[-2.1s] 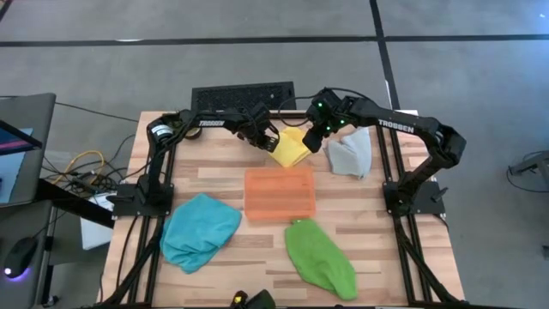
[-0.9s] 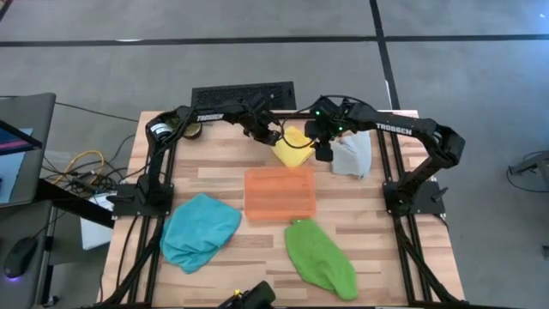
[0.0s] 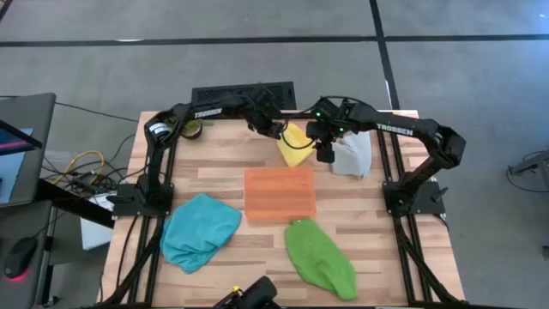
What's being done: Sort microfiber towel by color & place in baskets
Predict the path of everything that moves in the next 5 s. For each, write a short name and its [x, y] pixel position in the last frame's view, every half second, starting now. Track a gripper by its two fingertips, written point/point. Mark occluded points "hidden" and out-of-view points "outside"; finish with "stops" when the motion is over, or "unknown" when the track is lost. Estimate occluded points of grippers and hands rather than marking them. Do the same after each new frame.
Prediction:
yellow microfiber towel: [294, 144] [293, 142] [288, 142] [284, 142] [284, 149] [286, 159] [290, 175] [296, 189] [287, 191] [292, 189] [288, 195]
robot's left gripper: [280, 138]/[280, 138] [280, 136]/[280, 136] [279, 132]/[279, 132] [279, 131]/[279, 131] [279, 132]/[279, 132] [284, 149]/[284, 149] [290, 166]/[290, 166] [293, 178]/[293, 178] [272, 180]/[272, 180] [289, 176]/[289, 176] [284, 184]/[284, 184]
robot's right gripper: [313, 148]/[313, 139] [313, 148]/[313, 139] [315, 142]/[316, 133] [318, 143]/[319, 134] [320, 142]/[321, 133] [326, 140]/[327, 130] [327, 139]/[328, 129] [328, 139]/[329, 129] [327, 136]/[329, 126] [329, 131]/[331, 121] [329, 131]/[331, 122]

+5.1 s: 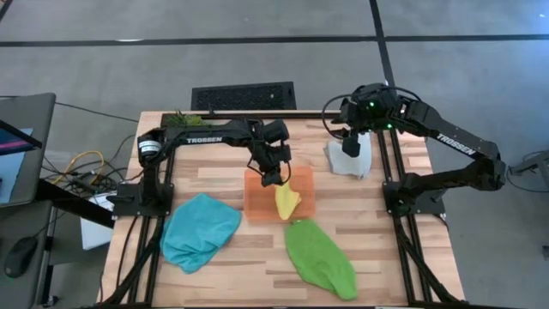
yellow microfiber towel: [286, 197] [280, 195] [277, 193] [275, 193] [273, 195] stops
robot's left gripper: [281, 184]/[281, 184] [270, 179]/[270, 179] [264, 176]/[264, 176] [263, 175]/[263, 176] [258, 170]/[257, 178] [256, 168]/[256, 176] [253, 159]/[255, 167] [252, 152]/[254, 160] stops
robot's right gripper: [329, 132]/[331, 123] [328, 141]/[328, 132] [328, 141]/[328, 132] [328, 141]/[328, 132] [328, 141]/[328, 132] [331, 145]/[331, 135] [342, 146]/[344, 138] [334, 156]/[337, 150] [331, 148]/[336, 143] stops

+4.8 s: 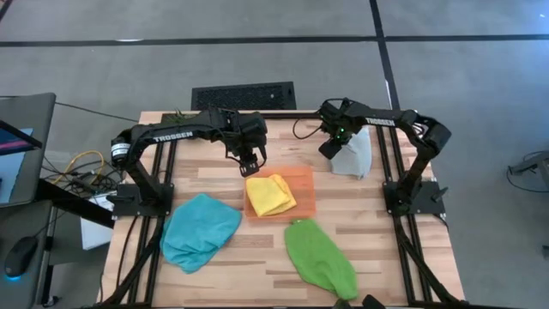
light gray microfiber towel: [351, 154] [352, 154] [340, 144] [320, 137] [309, 135] [309, 135] [310, 134] [311, 133] [311, 134] [312, 135] [314, 139]
robot's left gripper: [252, 154]/[255, 162] [252, 154]/[254, 162] [253, 153]/[255, 161] [268, 135]/[270, 144] [284, 132]/[284, 141] [284, 125]/[284, 134] [288, 115]/[289, 124] [289, 112]/[292, 120] [287, 111]/[287, 111] [286, 112]/[286, 112] [289, 129]/[289, 129]
robot's right gripper: [333, 149]/[337, 145] [334, 146]/[334, 145] [317, 122]/[317, 122] [303, 116]/[303, 116] [299, 113]/[299, 113] [299, 112]/[299, 112] [304, 108]/[304, 108] [304, 109]/[304, 109] [305, 110]/[306, 110] [311, 116]/[311, 115] [315, 120]/[315, 119]

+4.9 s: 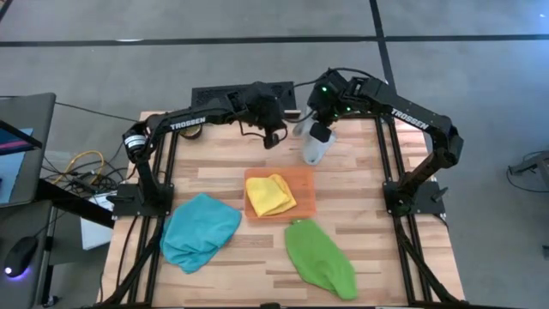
light gray microfiber towel: [314, 138] [314, 140] [313, 142] [312, 144] [311, 145] [312, 145] [310, 146] [305, 147] [287, 140] stops
robot's left gripper: [287, 128]/[287, 128] [293, 120]/[293, 121] [295, 114]/[295, 121] [298, 122]/[298, 127] [298, 126]/[297, 129] [292, 130]/[292, 130] [289, 129]/[289, 129] [282, 128]/[282, 128] [277, 112]/[277, 112] [280, 112]/[280, 112] [280, 108]/[280, 108]
robot's right gripper: [313, 119]/[314, 118] [313, 125]/[313, 124] [312, 126]/[312, 126] [310, 131]/[310, 131] [310, 131]/[310, 131] [313, 127]/[313, 126] [313, 126]/[313, 124] [313, 125]/[315, 116] [303, 129]/[302, 119] [290, 128]/[289, 119] [287, 129]/[286, 121]

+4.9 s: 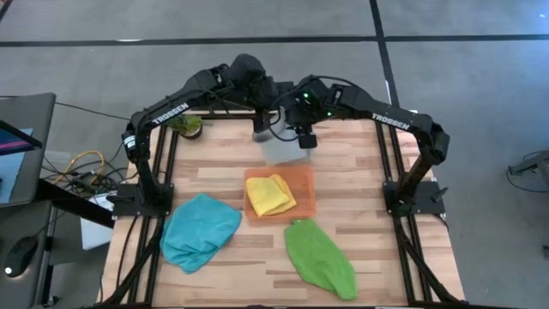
light gray microfiber towel: [284, 142] [288, 142] [289, 142] [289, 143] [281, 138] [271, 132] [262, 126] [261, 120] [260, 114] stops
robot's left gripper: [280, 108]/[280, 108] [278, 104]/[278, 104] [278, 104]/[278, 104] [278, 104]/[278, 104] [276, 101]/[276, 101] [264, 86]/[264, 86] [259, 78]/[259, 78] [263, 68]/[263, 68] [252, 51]/[252, 51] [247, 54]/[247, 54] [233, 63]/[233, 63]
robot's right gripper: [287, 129]/[285, 121] [285, 134]/[284, 126] [283, 138]/[281, 130] [285, 134]/[284, 127] [282, 138]/[281, 132] [281, 138]/[280, 131] [281, 137]/[280, 132] [281, 138]/[280, 133] [281, 138]/[281, 134] [279, 135]/[279, 134] [292, 123]/[292, 123]

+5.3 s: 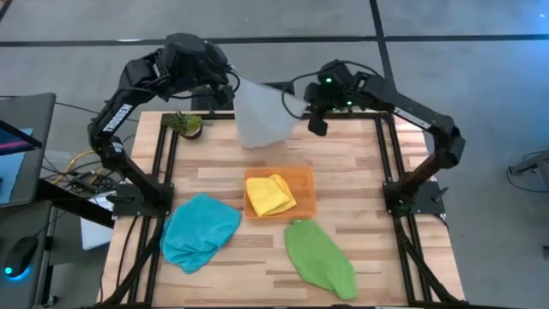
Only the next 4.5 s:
light gray microfiber towel: [266, 112] [279, 114] [287, 125] [288, 131] [289, 135] [287, 130] [284, 125] [283, 133] stops
robot's left gripper: [231, 67]/[231, 67] [238, 81]/[238, 81] [263, 93]/[263, 93] [279, 104]/[279, 104] [283, 107]/[283, 107] [274, 99]/[274, 99] [249, 95]/[249, 95] [240, 116]/[240, 116] [235, 115]/[235, 115] [248, 108]/[248, 108]
robot's right gripper: [303, 109]/[303, 108] [320, 94]/[320, 93] [315, 92]/[315, 92] [307, 97]/[307, 97] [301, 100]/[301, 99] [303, 100]/[303, 99] [316, 101]/[316, 101] [321, 106]/[321, 106] [322, 113]/[322, 113] [312, 105]/[312, 105]

